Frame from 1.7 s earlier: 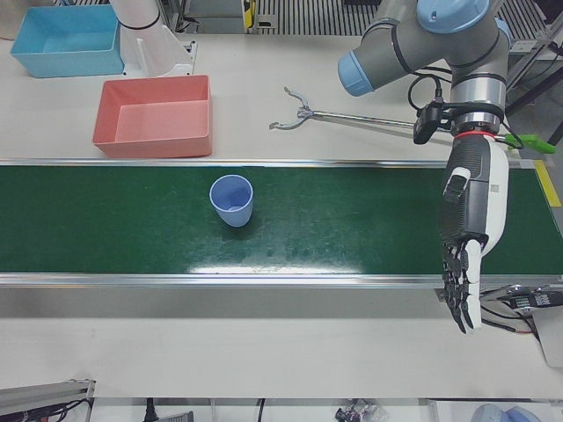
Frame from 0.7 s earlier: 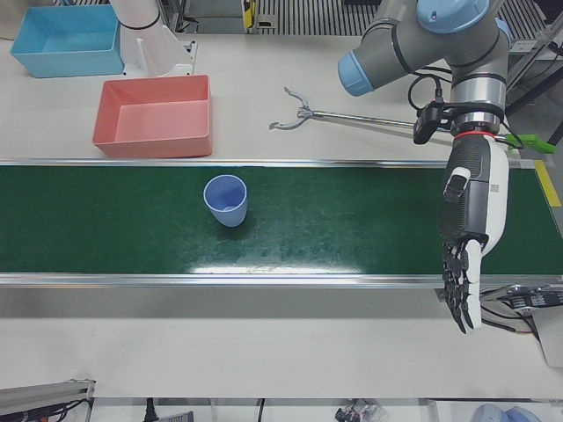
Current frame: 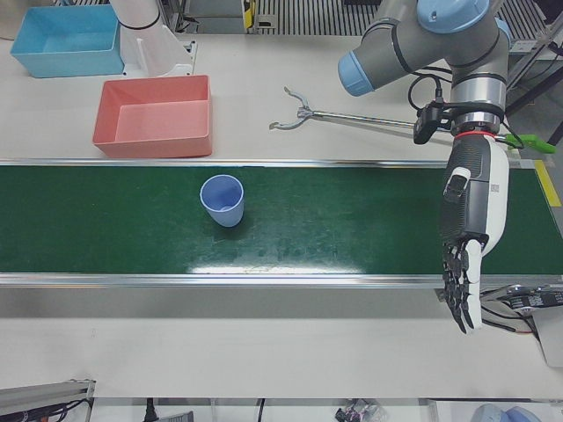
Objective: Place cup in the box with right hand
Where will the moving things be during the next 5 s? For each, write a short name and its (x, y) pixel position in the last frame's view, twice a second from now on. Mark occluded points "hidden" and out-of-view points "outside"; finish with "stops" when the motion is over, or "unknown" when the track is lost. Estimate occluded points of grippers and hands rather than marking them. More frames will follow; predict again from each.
blue plastic cup: (223, 200) (220, 200) (217, 200) (215, 200) (212, 200) (209, 200) (206, 200) (203, 200) (200, 200) (197, 200) (195, 200)

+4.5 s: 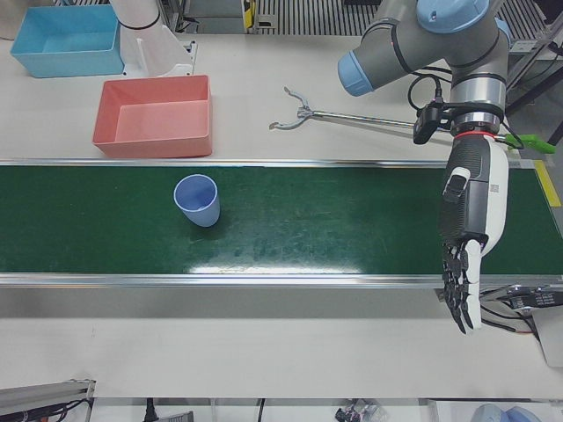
blue plastic cup: (197, 200) (194, 200) (192, 200) (189, 200) (186, 200) (183, 200) (181, 200) (178, 200) (175, 200) (172, 200) (169, 200)

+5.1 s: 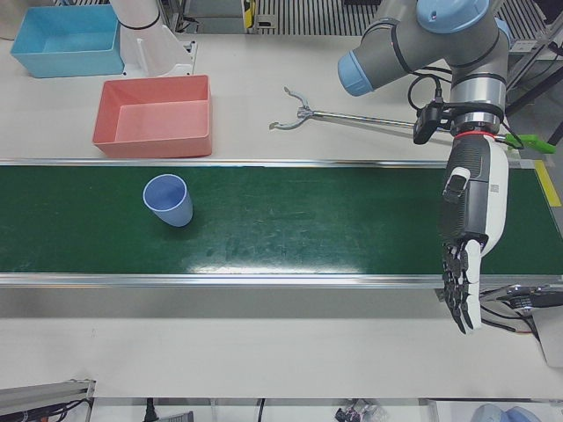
blue plastic cup: (168, 200) (166, 200) (164, 200) (162, 200) (160, 200) (157, 200) (155, 200) (153, 200) (151, 200) stops

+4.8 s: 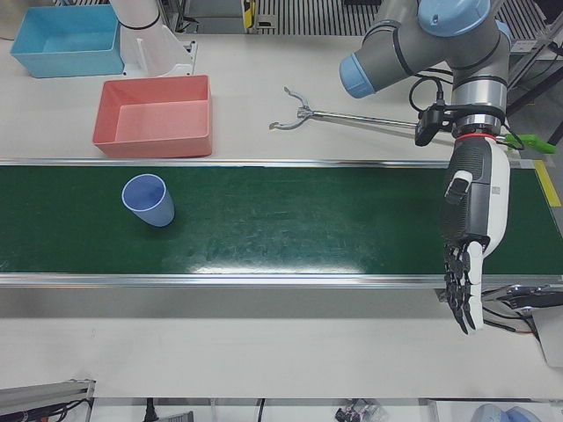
blue plastic cup: (149, 200) (145, 200) (142, 200) (139, 200) (137, 200) (134, 200) (131, 200) (128, 200) (125, 200) (123, 200) (120, 200)

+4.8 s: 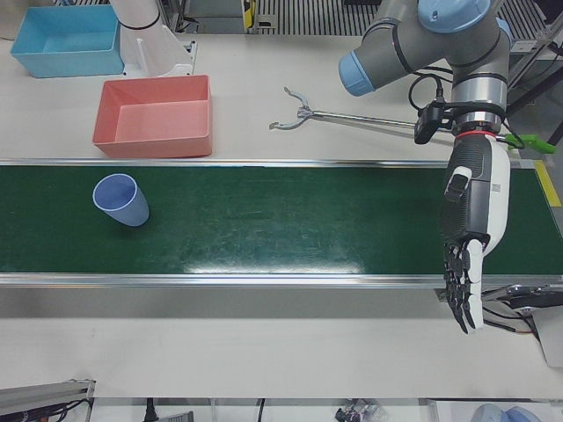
blue plastic cup: (121, 200) (119, 200) (117, 200) (114, 200) (111, 200) (108, 200) (105, 200) (102, 200) (100, 200) (98, 200) (95, 200)

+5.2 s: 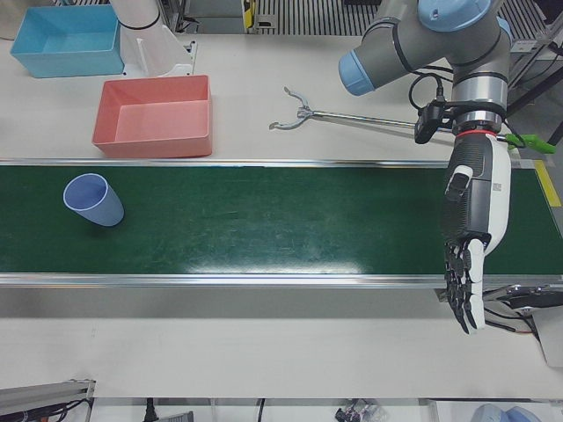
blue plastic cup: (93, 200) (89, 200) (86, 200) (83, 200) (80, 200) (77, 200) (74, 200) (71, 200) (68, 199) (66, 199) (63, 199)

